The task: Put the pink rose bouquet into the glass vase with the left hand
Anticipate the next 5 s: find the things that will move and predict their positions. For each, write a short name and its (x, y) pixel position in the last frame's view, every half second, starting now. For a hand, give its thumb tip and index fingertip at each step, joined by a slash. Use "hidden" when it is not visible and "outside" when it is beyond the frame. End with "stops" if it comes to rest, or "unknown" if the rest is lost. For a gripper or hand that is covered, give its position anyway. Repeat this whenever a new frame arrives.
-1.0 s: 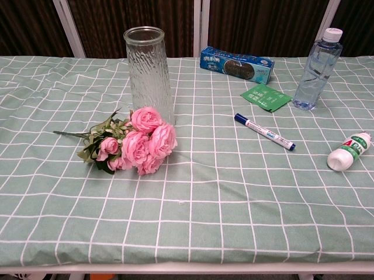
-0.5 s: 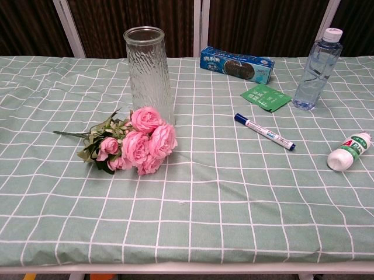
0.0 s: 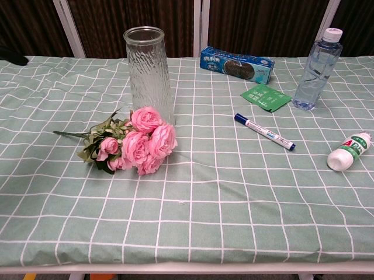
pink rose bouquet: (127, 142) (127, 142) (127, 142) (127, 142) (127, 144) (123, 147) (112, 146) (93, 132) (32, 46) (8, 6) hidden
left robot hand: (0, 128)/(28, 61) (82, 152)/(117, 82) (104, 160)/(143, 93) (115, 172)/(155, 108) (120, 172)/(156, 112) (119, 167)/(144, 117) (114, 159)/(135, 111) (82, 143)/(106, 92) outside outside outside

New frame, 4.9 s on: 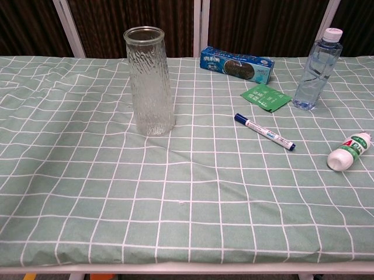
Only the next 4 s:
pink rose bouquet: hidden hidden (132, 5) (143, 7) (160, 12) (175, 15) (178, 15) stops

